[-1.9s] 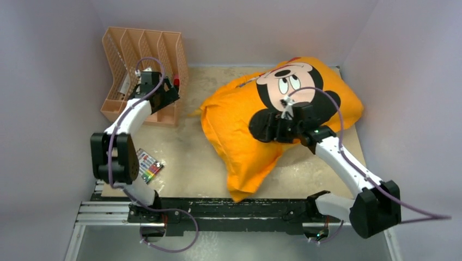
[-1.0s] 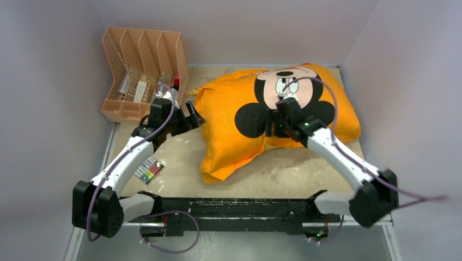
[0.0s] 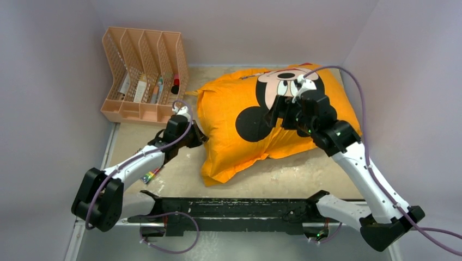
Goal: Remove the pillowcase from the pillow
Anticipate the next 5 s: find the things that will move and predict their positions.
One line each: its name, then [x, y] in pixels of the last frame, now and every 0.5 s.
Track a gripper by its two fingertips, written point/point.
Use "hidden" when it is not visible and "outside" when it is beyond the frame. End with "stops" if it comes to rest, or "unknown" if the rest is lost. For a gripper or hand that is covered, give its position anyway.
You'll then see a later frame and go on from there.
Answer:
orange Mickey Mouse pillowcase: [271, 118] [271, 118] [271, 119] [271, 119] [271, 119] [271, 119] [271, 119] [271, 119] [270, 121] [271, 127] [265, 128]
robot's left gripper: [207, 139]/[208, 138] [202, 152]/[202, 151] [190, 124]/[206, 118] [183, 101]/[197, 94] [183, 89]/[199, 82] [185, 59]/[201, 54] [194, 72]/[210, 67] [225, 87]/[239, 90] [231, 97]/[232, 97] [235, 119]/[236, 119] [204, 87]/[220, 86]
robot's right gripper: [264, 116]/[283, 117] [253, 115]/[270, 116] [256, 126]/[263, 127] [254, 125]/[261, 127] [254, 124]/[261, 126] [255, 124]/[263, 126] [261, 130]/[263, 130] [271, 163]/[271, 163] [267, 117]/[287, 123] [272, 128]/[272, 128] [267, 130]/[267, 130]

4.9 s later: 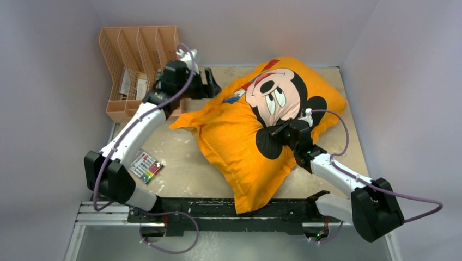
orange Mickey Mouse pillowcase: [265, 128] [266, 129] [260, 120] [260, 123] [264, 128] [271, 134] [251, 129] [255, 134] [260, 140] [264, 146] [264, 146]
robot's left gripper: [207, 91]/[223, 91] [231, 109]/[239, 105] [235, 89]/[236, 88] [241, 88]/[242, 89] [261, 130]/[262, 131] [268, 150]/[269, 151] [257, 149]/[258, 150] [269, 157]/[270, 158] [277, 153]/[287, 164] [240, 129]/[255, 136] [220, 140]/[229, 140]
robot's right gripper: [267, 131]/[267, 131] [267, 130]/[267, 130] [260, 122]/[263, 124] [262, 106]/[274, 110] [292, 93]/[313, 102] [287, 128]/[289, 130] [265, 112]/[266, 112] [291, 119]/[297, 123] [304, 108]/[321, 115] [289, 134]/[301, 140] [280, 114]/[293, 116]

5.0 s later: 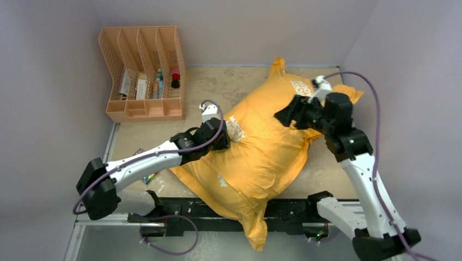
orange Mickey Mouse pillowcase: [263, 146] [265, 146] [264, 136] [263, 133] stops
robot's left gripper: [222, 141]/[230, 140] [227, 135]/[228, 135] [225, 97]/[226, 97] [187, 112]/[205, 110] [187, 135]/[204, 132] [203, 143]/[204, 143] [202, 143]/[202, 142] [199, 143]/[200, 143] [196, 141]/[197, 140] [198, 143]/[199, 143] [193, 144]/[203, 141]
robot's right gripper: [274, 115]/[287, 115] [256, 137]/[266, 138] [252, 114]/[265, 116] [234, 126]/[250, 123] [237, 142]/[250, 140] [229, 136]/[246, 135] [200, 156]/[214, 147] [214, 151]/[217, 150] [248, 136]/[248, 136] [238, 145]/[238, 145] [235, 147]/[235, 147]

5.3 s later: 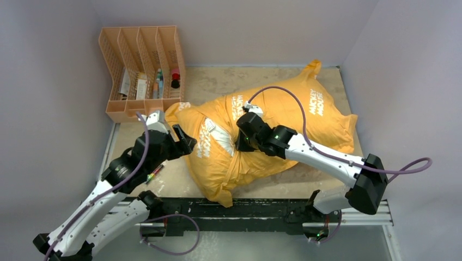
orange Mickey Mouse pillowcase: [266, 132] [266, 132] [266, 131] [265, 131] [264, 130] [263, 128] [264, 127] [264, 127] [266, 126] [269, 125] [272, 124]
white pillow: [265, 132] [265, 132] [265, 132] [264, 131] [263, 130] [262, 128] [263, 128] [264, 128] [265, 127] [269, 126] [271, 124]
robot's left gripper: [180, 144]/[196, 140] [197, 140]/[212, 139] [220, 155]/[221, 155] [205, 157]/[206, 157] [205, 159]/[205, 158] [204, 159]/[205, 159] [215, 158]/[215, 158] [221, 158]/[221, 158] [222, 157]/[222, 157] [222, 153]/[223, 153] [210, 149]/[211, 149]
robot's right gripper: [236, 145]/[236, 145] [240, 148]/[240, 148] [243, 150]/[243, 150] [239, 150]/[239, 150] [230, 170]/[230, 170] [261, 152]/[261, 152] [258, 154]/[258, 154] [244, 141]/[250, 139] [220, 145]/[238, 140] [236, 136]/[237, 136] [241, 118]/[241, 118]

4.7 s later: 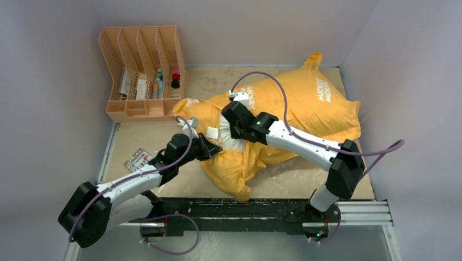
robot's left gripper: [220, 149]/[220, 149] [207, 152]/[207, 151] [194, 139]/[206, 135] [210, 137]/[212, 137] [215, 153]/[215, 153] [208, 153]/[209, 153] [203, 150]/[204, 149] [193, 142]/[207, 137] [211, 133]/[221, 132] [194, 134]/[194, 134] [193, 141]/[194, 140]
robot's right gripper: [237, 129]/[237, 129] [240, 122]/[240, 122] [235, 152]/[235, 152] [233, 152]/[233, 152] [218, 131]/[231, 126] [228, 127]/[235, 123] [260, 102]/[260, 102] [255, 115]/[255, 115] [256, 118]/[256, 118] [257, 117]/[257, 117] [248, 120]/[248, 120]

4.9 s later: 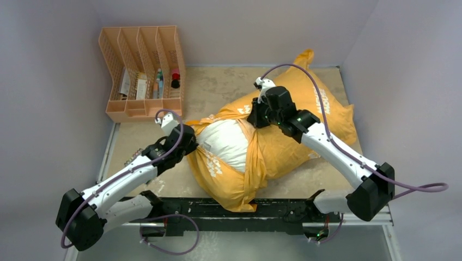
orange Mickey Mouse pillowcase: [273, 133] [269, 133] [266, 132] [258, 127] [251, 122] [249, 120] [243, 117] [239, 117] stops
white pillow: [271, 133] [267, 133] [265, 132] [258, 127] [250, 123] [248, 120] [243, 119] [239, 118] stops
robot's left gripper: [193, 141]/[193, 141] [192, 142]/[193, 141] [191, 135]/[192, 134] [172, 124]/[174, 123] [179, 144]/[191, 138] [190, 161]/[203, 155] [209, 167]/[210, 166] [213, 171]/[213, 170] stops
robot's right gripper: [249, 119]/[249, 119] [232, 144]/[244, 137] [240, 171]/[252, 166] [253, 143]/[253, 143] [243, 149]/[243, 149] [238, 147]/[238, 147] [251, 142]/[251, 142] [259, 140]/[259, 140] [249, 140]/[255, 139] [219, 159]/[235, 155] [222, 150]/[239, 156]

